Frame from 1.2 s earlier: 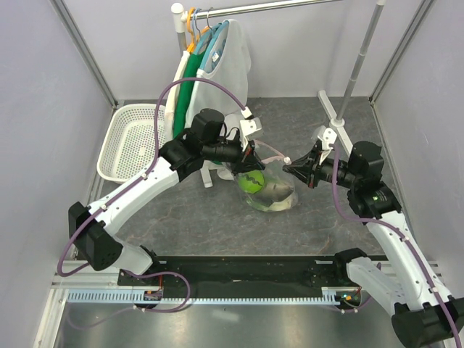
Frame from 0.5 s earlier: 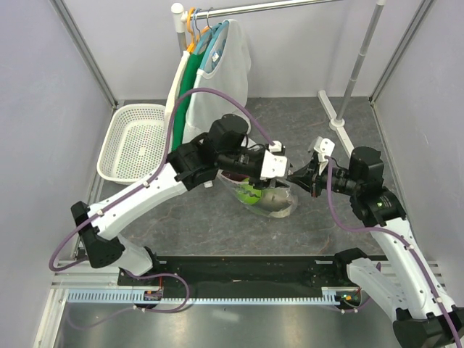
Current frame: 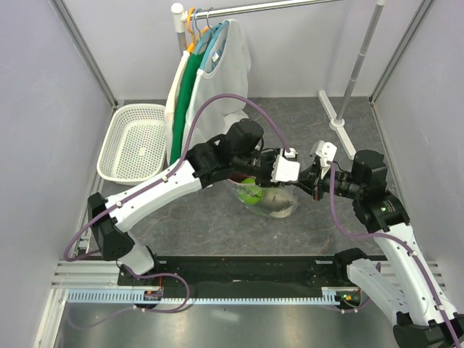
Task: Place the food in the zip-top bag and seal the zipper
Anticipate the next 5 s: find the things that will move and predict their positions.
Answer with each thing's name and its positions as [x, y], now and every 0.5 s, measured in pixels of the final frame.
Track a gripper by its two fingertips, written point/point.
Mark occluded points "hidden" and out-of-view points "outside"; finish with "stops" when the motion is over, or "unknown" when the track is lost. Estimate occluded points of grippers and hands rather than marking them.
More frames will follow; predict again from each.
clear zip-top bag of toy food: [263, 194] [263, 193] [263, 191] [267, 185] [269, 179] [268, 184] [269, 180] [274, 164] [279, 148] [276, 165] [270, 193]
robot's left gripper: [293, 170]/[290, 184] [291, 177]/[291, 177] [276, 170]/[276, 170] [242, 159]/[242, 159] [224, 153]/[224, 153] [222, 151]/[223, 160] [256, 159]/[256, 177] [263, 165]/[263, 165] [276, 119]/[276, 119] [267, 197]/[267, 197] [266, 202]/[272, 222]
robot's right gripper: [289, 179]/[289, 179] [290, 178]/[290, 178] [292, 176]/[292, 176] [299, 169]/[299, 169] [306, 165]/[306, 165] [307, 167]/[307, 167] [302, 172]/[302, 172] [297, 175]/[305, 167] [299, 138]/[322, 128] [305, 132]/[328, 128] [300, 153]/[322, 149]

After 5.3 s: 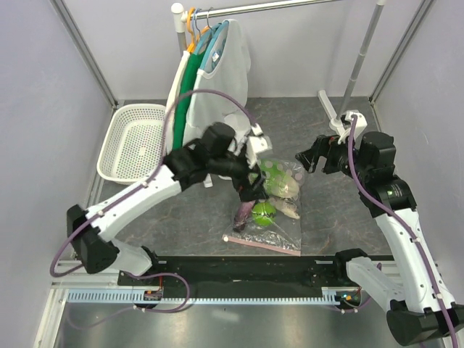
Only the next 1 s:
robot's left gripper: [260, 172]/[268, 195] [172, 125]/[193, 144] [153, 164]/[177, 175]
robot's right gripper: [298, 154]/[320, 151] [293, 158]/[314, 152] [303, 170]/[325, 160]

